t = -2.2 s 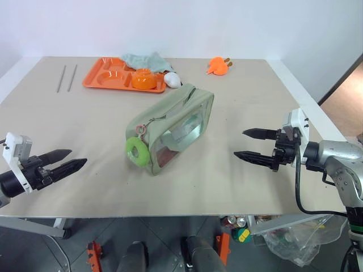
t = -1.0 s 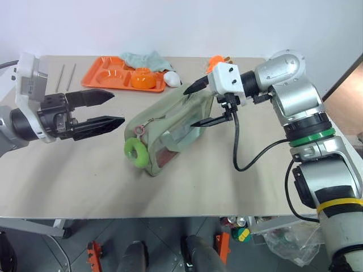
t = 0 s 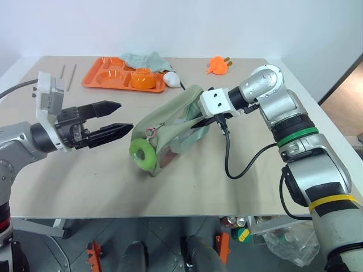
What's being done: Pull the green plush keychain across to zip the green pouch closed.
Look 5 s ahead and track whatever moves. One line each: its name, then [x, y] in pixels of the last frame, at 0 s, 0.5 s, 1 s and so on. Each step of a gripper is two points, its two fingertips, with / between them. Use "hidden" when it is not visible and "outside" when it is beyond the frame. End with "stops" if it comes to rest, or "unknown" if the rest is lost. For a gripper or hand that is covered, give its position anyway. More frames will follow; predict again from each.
green zippered pouch: [171, 129] [172, 115] [185, 119] [185, 123] [180, 127] [176, 133] [176, 134] [175, 133] [173, 133] stops
green plush ring keychain: [143, 153] [132, 114] [135, 113] [132, 110] [127, 114] [122, 128] [121, 128] [121, 128] [119, 129] stops
left gripper: [121, 105]/[134, 125] [121, 107]/[134, 127] [120, 105]/[134, 125] [122, 103]/[135, 123] [122, 102]/[135, 122] [124, 101]/[136, 122] [132, 105]/[143, 126] [137, 107]/[147, 127] [114, 104]/[126, 117] [97, 113]/[110, 119] [108, 127]/[119, 134]
right gripper: [194, 106]/[191, 128] [192, 98]/[188, 112] [199, 103]/[195, 117] [196, 106]/[192, 121] [187, 109]/[184, 127] [196, 110]/[195, 133] [225, 110]/[225, 131] [225, 118]/[222, 129] [224, 122]/[219, 129] [223, 123]/[218, 131] [223, 125]/[218, 132]

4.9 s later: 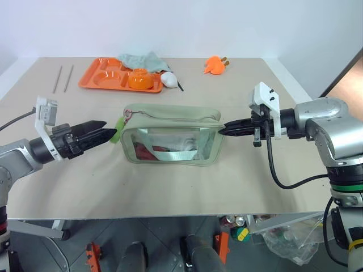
green plush ring keychain: [118, 130] [116, 127] [112, 123] [114, 127] [117, 129] [117, 130] [110, 103] [139, 91] [157, 104] [151, 103] [147, 103]
left gripper: [107, 123]/[117, 130] [110, 134]/[118, 139] [108, 133]/[111, 136] [103, 135]/[109, 140] [108, 136]/[116, 143] [113, 133]/[117, 135] [103, 104]/[105, 107] [131, 91]/[134, 94] [136, 109]/[141, 114] [107, 117]/[116, 124] [107, 124]/[115, 133]

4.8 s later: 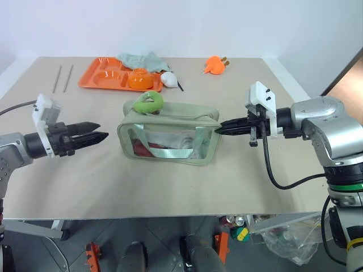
green zippered pouch: [169, 133] [168, 133] [168, 134] [170, 134] [171, 136] [173, 137] [174, 138] [175, 139] [175, 139] [175, 139] [178, 138]
green plush ring keychain: [148, 103] [146, 104] [146, 105] [144, 100] [144, 99] [146, 99] [147, 99] [147, 101] [147, 101] [149, 102] [211, 100]
left gripper: [100, 125]/[109, 134] [118, 121]/[125, 132] [124, 127]/[126, 129] [122, 121]/[125, 123] [123, 121]/[126, 123] [125, 121]/[128, 123] [128, 121]/[130, 123] [129, 124]/[132, 125] [129, 124]/[132, 125] stops
right gripper: [220, 124]/[214, 131] [218, 125]/[213, 132] [218, 125]/[213, 132] [220, 123]/[216, 134] [214, 118]/[213, 145] [183, 95]/[178, 125] [151, 72]/[144, 105] [149, 82]/[141, 111] [147, 100]/[144, 109] [151, 104]/[149, 110] [212, 103]/[211, 109]

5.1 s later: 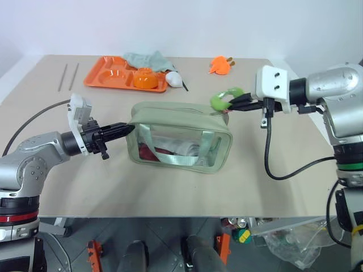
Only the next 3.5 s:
green plush ring keychain: [227, 100] [244, 114] hidden hidden hidden hidden hidden [233, 145]
left gripper: [132, 125]/[135, 127] [133, 127]/[136, 129] [132, 128]/[135, 130] [131, 129]/[133, 130] [131, 129]/[134, 130] [132, 129]/[135, 130] [111, 131]/[120, 137] [94, 136]/[104, 144]
right gripper: [229, 103]/[227, 108] [241, 124]/[239, 129] [231, 144]/[230, 150] [228, 146]/[226, 152] [228, 147]/[227, 153] [226, 152]/[224, 157] [245, 135]/[240, 149] [264, 125]/[257, 143]

